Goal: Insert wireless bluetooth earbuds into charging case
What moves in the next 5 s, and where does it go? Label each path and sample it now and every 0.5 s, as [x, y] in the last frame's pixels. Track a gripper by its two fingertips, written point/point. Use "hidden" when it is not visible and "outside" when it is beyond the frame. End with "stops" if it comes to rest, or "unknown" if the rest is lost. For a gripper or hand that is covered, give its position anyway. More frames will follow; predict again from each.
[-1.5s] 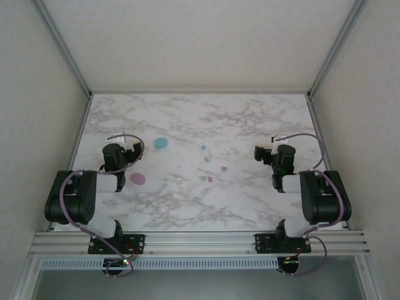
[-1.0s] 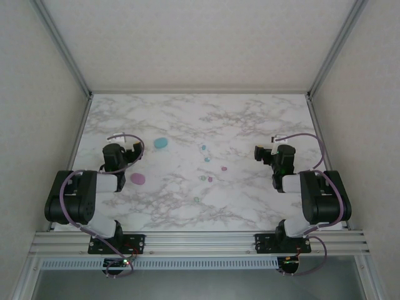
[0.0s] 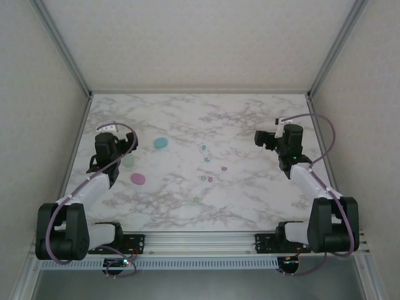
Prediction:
blue charging case: [161, 143] hidden hidden hidden hidden hidden hidden [189, 136] [198, 144] stops
robot's left gripper: [111, 138]/[132, 135] [140, 141]/[154, 140] [153, 141]/[168, 144] [160, 146]/[170, 151] [162, 146]/[171, 151] [164, 145]/[171, 149] [167, 141]/[173, 145] [188, 139]/[192, 145] [194, 144]/[196, 152] stops
robot's right gripper: [260, 132]/[281, 133] [251, 147]/[268, 148] [246, 156]/[261, 159] [245, 159]/[260, 163] [244, 159]/[259, 164] [243, 160]/[259, 165] [244, 158]/[259, 164] [237, 144]/[247, 151] [210, 134]/[216, 139] [197, 141]/[202, 144] [197, 144]/[201, 147]

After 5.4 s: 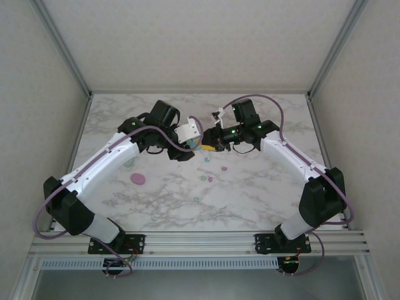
blue charging case: [195, 144] [195, 129] [192, 125] [190, 120] [188, 117] [188, 118] [189, 119] [189, 121] [190, 122] [191, 122] [191, 118]
robot's left gripper: [190, 143]/[194, 154] [172, 125]/[179, 137] [180, 113]/[185, 127] [185, 115]/[189, 129] [189, 118]/[191, 129] [189, 116]/[192, 128] [189, 117]/[191, 125] [190, 124]/[191, 132] [191, 129]/[193, 136] [192, 124]/[194, 131] [192, 118]/[195, 128]
robot's right gripper: [197, 144]/[199, 145] [200, 130]/[201, 132] [197, 115]/[197, 118] [195, 117]/[195, 120] [194, 117]/[194, 120] [194, 117]/[194, 120] [194, 117]/[194, 120] [197, 117]/[201, 124] [196, 125]/[199, 133] [193, 122]/[193, 126] [194, 117]/[193, 121]

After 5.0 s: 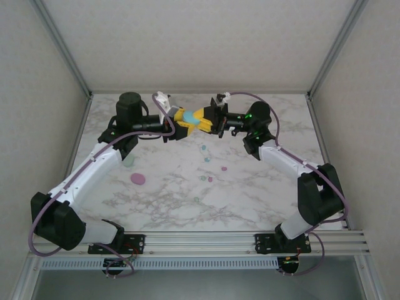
blue charging case: [191, 118] [191, 116] [191, 116] [192, 115] [193, 121] [204, 134] [205, 133] [204, 133] [203, 131] [197, 128] [190, 127]
robot's left gripper: [192, 118]/[195, 128] [193, 116]/[195, 125] [193, 115]/[195, 125] [193, 116]/[195, 124] [193, 123]/[196, 130] [204, 135]/[206, 142] [205, 133]/[208, 141] [204, 135]/[207, 142] [204, 135]/[207, 143] [200, 131]/[203, 138] [184, 131]/[189, 139]
robot's right gripper: [194, 117]/[193, 121] [195, 115]/[194, 119] [195, 115]/[194, 119] [195, 115]/[194, 118] [196, 113]/[200, 120] [209, 136]/[219, 129] [209, 141]/[220, 133] [210, 135]/[221, 129] [207, 123]/[220, 121] [220, 115]/[233, 115] [217, 145]/[225, 146]

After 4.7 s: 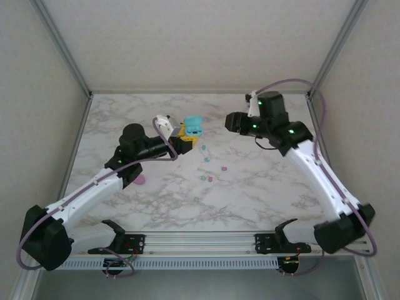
blue charging case: [193, 126] [187, 128] [181, 130] stops
robot's left gripper: [194, 130]/[197, 138] [180, 132]/[185, 140] [179, 135]/[183, 142] stops
robot's right gripper: [226, 119]/[237, 121] [210, 151]/[218, 151] [202, 154]/[208, 153] [201, 156]/[206, 155] [202, 156]/[206, 155] [202, 157]/[207, 156] [205, 156]/[210, 155] [205, 156]/[211, 155] [206, 157]/[211, 155] [207, 158]/[211, 156] [206, 160]/[209, 159]

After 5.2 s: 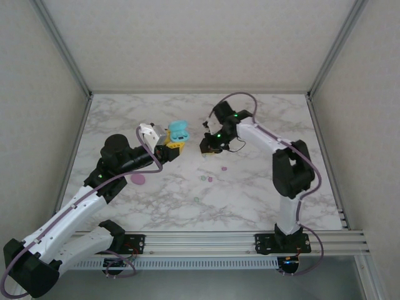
blue charging case: [179, 131] [177, 128] [181, 130] [184, 133] [186, 132] [187, 131] stops
blue earbud: [204, 154] [201, 141] [202, 134] [200, 130] [197, 131] [195, 133] stops
robot's left gripper: [178, 135]/[183, 143] [177, 133]/[182, 139] [180, 135]/[184, 141] [183, 137]/[187, 144] [185, 136]/[189, 142] [187, 135]/[191, 142] stops
robot's right gripper: [201, 153]/[204, 153] [200, 138]/[201, 139] [200, 130]/[201, 131] [198, 125]/[199, 127] [192, 129]/[193, 130] [192, 127]/[193, 128] [192, 129]/[194, 129] [192, 127]/[194, 127] [193, 128]/[195, 128] [193, 128]/[197, 128] [195, 128]/[199, 128]

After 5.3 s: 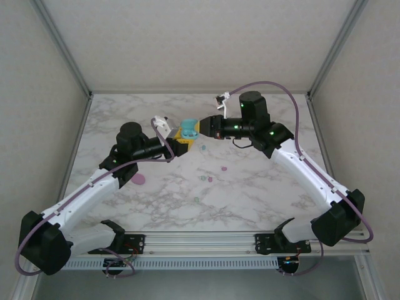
blue charging case: [190, 129] [187, 128] [179, 128] [173, 130] stops
blue earbud: [194, 133] [192, 132] [184, 132] [178, 134] stops
blue earbud: [203, 148] [203, 148] [203, 148] [203, 148] [203, 148] [204, 149] [215, 161] [215, 164] [211, 164] stops
robot's left gripper: [189, 134]/[193, 141] [189, 133]/[193, 140] [178, 133]/[182, 140] [172, 135]/[177, 143] stops
robot's right gripper: [195, 127]/[197, 127] [202, 124]/[207, 124] [212, 130]/[218, 132] [200, 146]/[207, 146] [200, 145]/[205, 145] [202, 147]/[205, 147] [214, 158]/[217, 158] [212, 162]/[217, 161] [208, 162]/[213, 161] stops

